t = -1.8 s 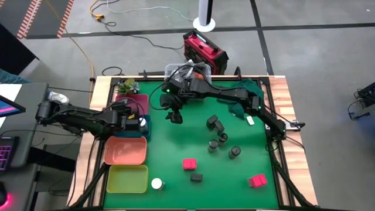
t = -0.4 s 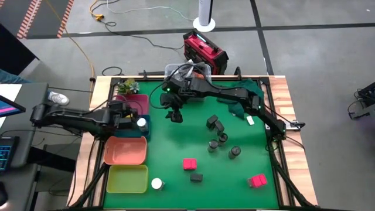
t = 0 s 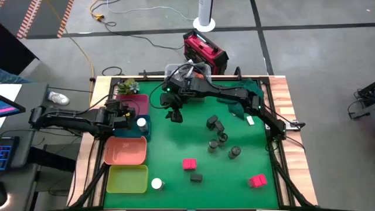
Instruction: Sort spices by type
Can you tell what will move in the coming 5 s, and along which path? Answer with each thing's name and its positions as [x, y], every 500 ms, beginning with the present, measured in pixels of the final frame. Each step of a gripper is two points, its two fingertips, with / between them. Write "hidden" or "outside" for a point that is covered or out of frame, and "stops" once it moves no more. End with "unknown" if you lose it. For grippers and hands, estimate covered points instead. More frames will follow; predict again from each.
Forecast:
robot's left gripper: [120, 104]/[127, 104] [121, 101]/[128, 102] [132, 93]/[139, 96] [145, 98]/[150, 100] [150, 101]/[154, 104] [152, 114]/[154, 118] [150, 120]/[151, 124] stops
robot's right gripper: [166, 118]/[165, 109] [168, 116]/[167, 107] [176, 120]/[175, 111] [181, 127]/[180, 118] [183, 121]/[185, 111] [192, 124]/[192, 113] [186, 118]/[187, 108] [196, 127]/[195, 117] [209, 126]/[207, 116] [211, 125]/[208, 116] [211, 126]/[209, 118]

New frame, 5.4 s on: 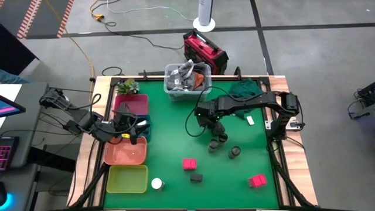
black rectangular spice box: [212, 122] [194, 121] [180, 120] [176, 122] [176, 123] [176, 122] [176, 122] [176, 121] [179, 122] [178, 120] [171, 115]
robot's left gripper: [147, 119]/[150, 125] [145, 119]/[149, 125] [150, 121]/[155, 129] [162, 117]/[166, 126] [172, 117]/[175, 127] [177, 115]/[180, 125] [182, 119]/[183, 125] [180, 121]/[181, 126] [180, 121]/[181, 126] [179, 121]/[180, 126] [168, 113]/[170, 118]
robot's right gripper: [208, 125]/[207, 120] [193, 123]/[192, 116] [180, 121]/[180, 115] [179, 122]/[179, 115] [179, 123]/[179, 116] [179, 124]/[179, 118] [178, 124]/[178, 117] [178, 123]/[178, 117] [178, 124]/[178, 115] [179, 124]/[179, 114] [182, 120]/[182, 110]

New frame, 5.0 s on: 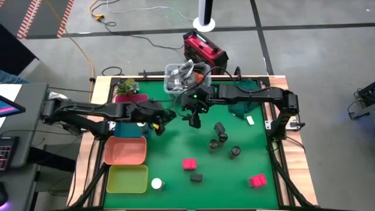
black rectangular spice box: [171, 115] [166, 114] [168, 118] [172, 120] [171, 122] [169, 125] [169, 126] [169, 126] [164, 123] [152, 115] [139, 107]
robot's left gripper: [168, 113]/[170, 118] [163, 111]/[165, 115] [167, 117]/[168, 122] [170, 119]/[171, 124] [170, 119]/[171, 124] [170, 116]/[172, 125] [170, 115]/[173, 124] [174, 119]/[175, 124] [173, 119]/[174, 123] [169, 115]/[170, 120] [144, 102]/[148, 105]
robot's right gripper: [182, 120]/[182, 110] [177, 124]/[177, 114] [172, 122]/[172, 113] [173, 125]/[172, 117] [173, 125]/[173, 118] [176, 126]/[175, 119] [176, 127]/[175, 121] [176, 127]/[175, 121] [176, 126]/[175, 117] [178, 118]/[178, 106] [178, 117]/[178, 105]

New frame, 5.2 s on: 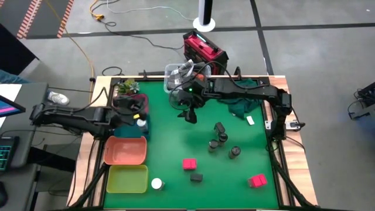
robot's left gripper: [138, 98]/[143, 100] [132, 97]/[137, 97] [130, 96]/[135, 96] [133, 99]/[138, 99] [132, 100]/[140, 100] [132, 99]/[141, 99] [130, 96]/[139, 96] [136, 97]/[144, 99] [144, 101]/[151, 104] stops
robot's right gripper: [178, 117]/[178, 105] [176, 119]/[176, 107] [176, 119]/[175, 107] [176, 119]/[175, 107] [176, 119]/[175, 107] [176, 119]/[175, 107] [175, 119]/[175, 107] [178, 122]/[179, 111] [198, 123]/[203, 113] [214, 125]/[221, 117] [216, 128]/[224, 120]

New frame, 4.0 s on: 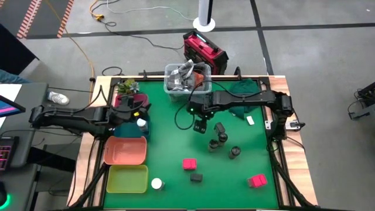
black rectangular spice box: [219, 128] [219, 128] [219, 128] [219, 129] [218, 130] [217, 130] [199, 120] [186, 119] [179, 123] [177, 123] [175, 121]
robot's left gripper: [144, 101]/[151, 104] [145, 100]/[152, 104] [146, 101]/[152, 105] [146, 101]/[152, 105] [146, 102]/[153, 105] [151, 107]/[156, 112] [159, 109]/[161, 119] [169, 109]/[172, 118] [173, 113]/[175, 122] [173, 114]/[175, 123] [173, 115]/[175, 125]
robot's right gripper: [198, 123]/[203, 113] [214, 125]/[221, 117] [216, 128]/[224, 120] [217, 130]/[225, 123] [218, 133]/[224, 127] [218, 132]/[221, 128] [201, 120]/[204, 115] [186, 120]/[188, 115] [179, 126]/[179, 119] [177, 127]/[177, 120] [176, 124]/[176, 117]

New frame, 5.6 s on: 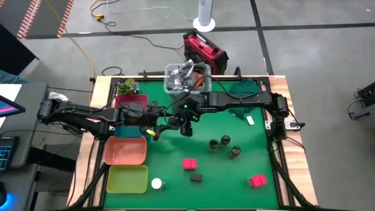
black rectangular spice box: [173, 122] [173, 122] [172, 122] [165, 115] [140, 101] hidden hidden hidden hidden hidden [124, 104]
robot's left gripper: [173, 116]/[174, 126] [174, 118]/[174, 123] [174, 118]/[174, 123] [166, 112]/[168, 116] [137, 95]/[141, 97] [123, 95]/[128, 95] [125, 96]/[130, 95] [127, 99]/[132, 99] [128, 103]/[134, 103] [128, 105]/[135, 105] [126, 106]/[136, 107]
robot's right gripper: [174, 125]/[174, 118] [174, 126]/[174, 120] [176, 129]/[176, 118] [185, 118]/[186, 107] [181, 118]/[183, 107] [181, 119]/[182, 108] [180, 120]/[181, 108] [180, 120]/[181, 108] stops

